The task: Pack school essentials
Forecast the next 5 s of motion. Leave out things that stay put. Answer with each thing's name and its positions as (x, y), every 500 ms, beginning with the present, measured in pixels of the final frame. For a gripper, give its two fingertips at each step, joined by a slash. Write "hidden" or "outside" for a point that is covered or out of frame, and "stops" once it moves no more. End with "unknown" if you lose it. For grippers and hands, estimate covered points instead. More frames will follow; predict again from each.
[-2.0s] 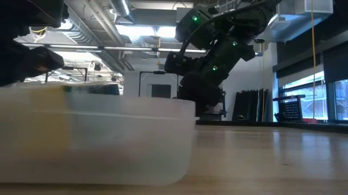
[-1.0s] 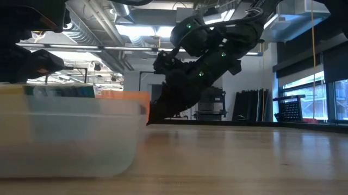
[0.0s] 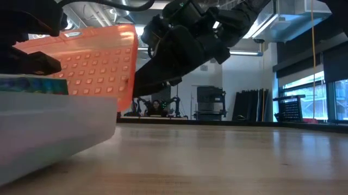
clear pencil box with orange lid: (57, 103) (55, 96) (56, 95) (59, 95) (59, 91) (57, 90) (50, 85) (39, 91) (35, 108) (58, 113) (88, 114)
yellow and green crayon box: (19, 111) (15, 107) (10, 109) (5, 109) (2, 110) (2, 110) (2, 110) (3, 112) (4, 118) (40, 120) (85, 122)
robot's left gripper: (1, 125)/outside outside (3, 116)/outside (5, 94)/outside (9, 63)/outside outside outside outside outside outside (46, 102)/(38, 100)
robot's right gripper: (126, 79)/(122, 92) (123, 75)/(119, 88) (122, 74)/(119, 87) (123, 74)/(118, 86) (123, 74)/(119, 86) (115, 62)/(113, 76) (96, 31)/(98, 51) (80, 24)/(89, 43) (84, 36)/(97, 54) (92, 27)/(103, 48) (124, 33)/(128, 52)

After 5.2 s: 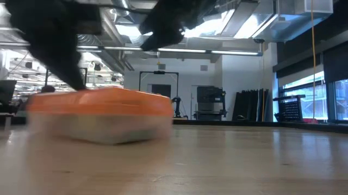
clear pencil box with orange lid: (100, 115) (128, 115) (132, 115) stops
yellow and green crayon box: (103, 122) (138, 121) (142, 121) stops
robot's left gripper: (83, 101)/(82, 101) (123, 99)/(125, 99) (133, 55)/(134, 52) (101, 13)/(101, 11) outside (57, 8)/(57, 8) (59, 13)/(59, 13) (66, 21)/(66, 21) (75, 33)/(75, 33) (82, 58)/(82, 58) (84, 61)/(84, 61)
robot's right gripper: (138, 29)/(142, 46) (148, 23)/(154, 37) outside/(156, 18) outside outside outside/(227, 11) outside/(255, 27) (277, 8)/(267, 35) (278, 25)/(269, 50) (275, 32)/(267, 55) (275, 31)/(267, 56)

